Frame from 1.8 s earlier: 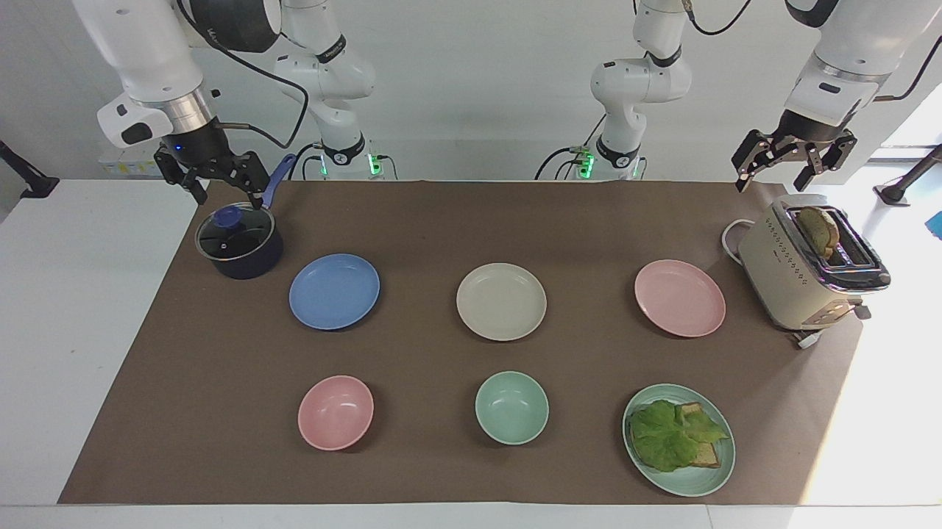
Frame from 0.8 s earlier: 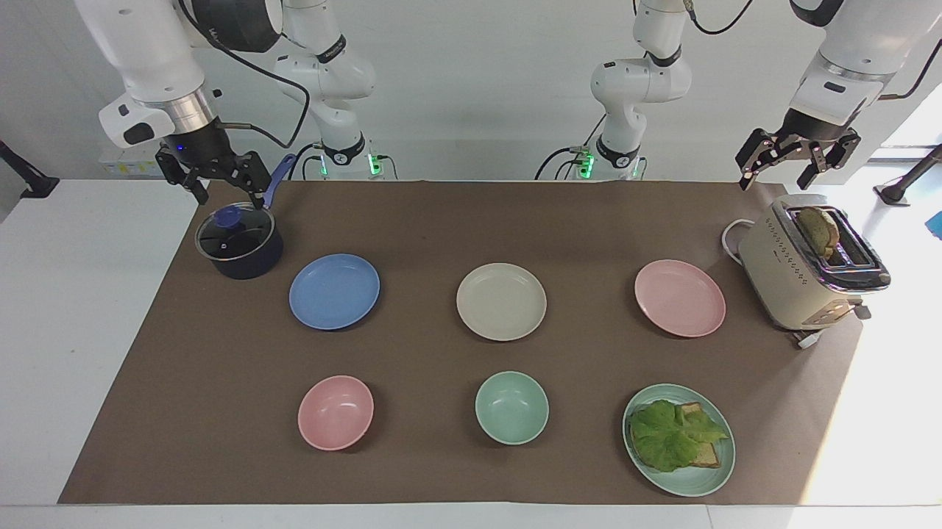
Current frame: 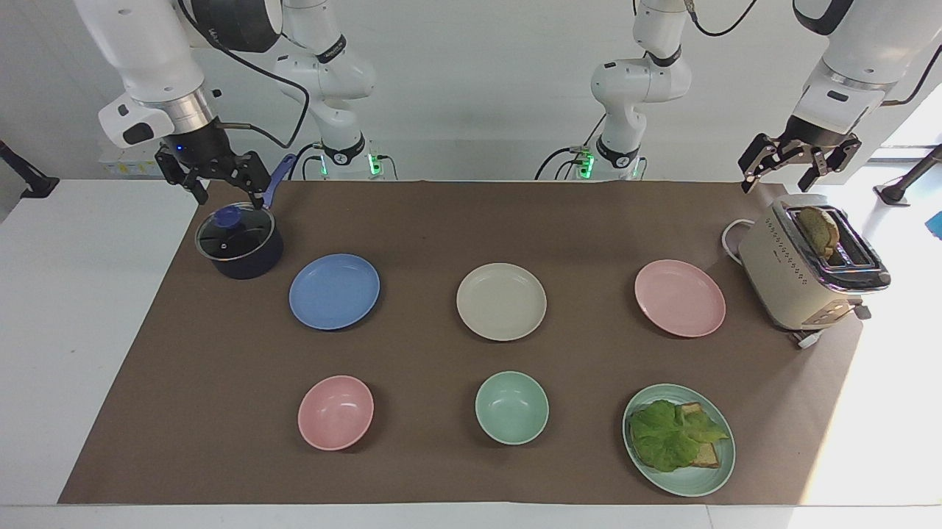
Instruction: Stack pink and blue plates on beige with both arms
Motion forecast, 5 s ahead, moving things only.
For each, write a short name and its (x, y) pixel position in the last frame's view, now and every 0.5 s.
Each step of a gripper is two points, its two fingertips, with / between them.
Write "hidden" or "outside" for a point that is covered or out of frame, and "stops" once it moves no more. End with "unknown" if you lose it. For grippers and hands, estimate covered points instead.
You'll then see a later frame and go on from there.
pink plate: (680, 297) (680, 297) (680, 297) (680, 297) (680, 297) (680, 297) (680, 297) (680, 297) (680, 297) (675, 288) (640, 276)
robot's left gripper: (749, 189)/(802, 187) (749, 190)/(801, 187) (747, 189)/(799, 187) (747, 189)/(800, 187) (737, 200)/(788, 198) (726, 256)/(769, 252) (709, 284)/(747, 280) (698, 287)/(733, 281) (700, 285)/(721, 281) (710, 275)/(713, 275) (698, 255)/(700, 255)
robot's right gripper: (206, 201)/(258, 206) (205, 201)/(258, 206) (205, 201)/(258, 206) (205, 201)/(258, 206) (203, 203)/(256, 208) (201, 205)/(254, 210) (204, 220)/(257, 225) (230, 268)/(277, 272) (248, 295)/(291, 298) (264, 297)/(303, 298) (279, 295)/(304, 294)

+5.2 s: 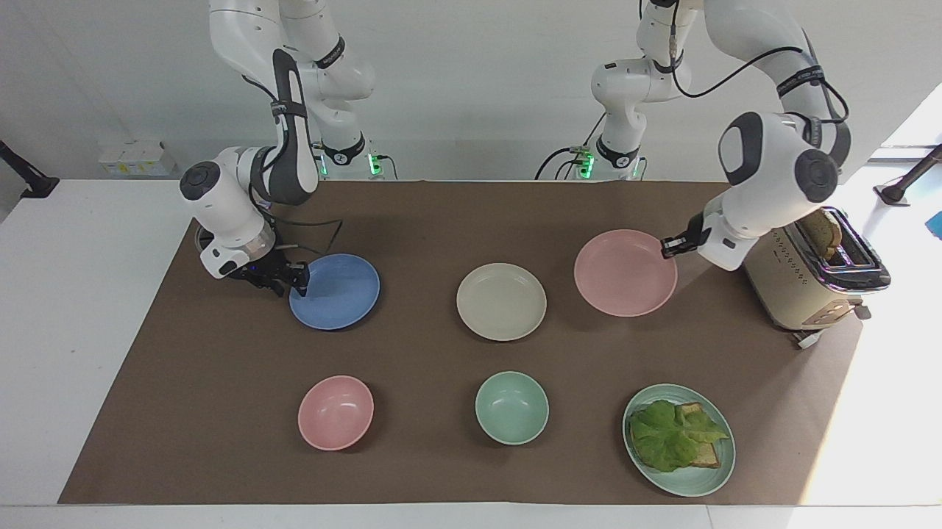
pink plate: (626, 272) (536, 274) (511, 288) (501, 298) stops
blue plate: (334, 291) (341, 291) (333, 294) (327, 269) (351, 266) (435, 277) (486, 287) (503, 295) stops
robot's left gripper: (665, 254)/(667, 254) (574, 257)/(576, 257) (546, 273)/(548, 273) (537, 278)/(552, 276) (611, 293)/(648, 286) (723, 260)/(768, 258) (749, 212)/(800, 211) (742, 199)/(793, 198) stops
robot's right gripper: (282, 294)/(304, 294) (296, 295)/(301, 294) (286, 292)/(287, 292) (275, 268)/(277, 267) (293, 264)/(294, 264) (380, 270)/(381, 270) (445, 282)/(446, 282) (458, 290)/(460, 290) (453, 293)/(472, 293) (423, 288)/(465, 289) (313, 251)/(357, 259)

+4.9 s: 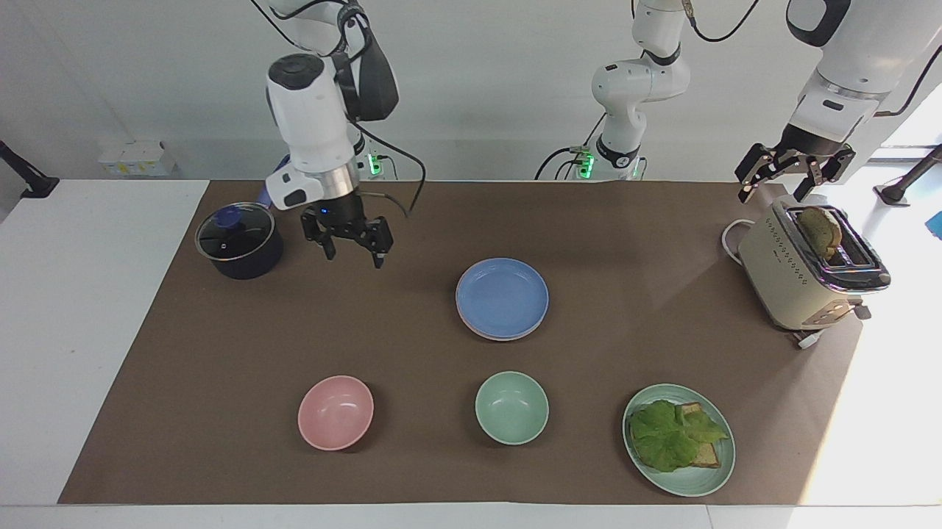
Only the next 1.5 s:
robot's right gripper: (332, 257)/(376, 264) (227, 215)/(275, 225) (195, 187)/(247, 197) (200, 188)/(252, 198)

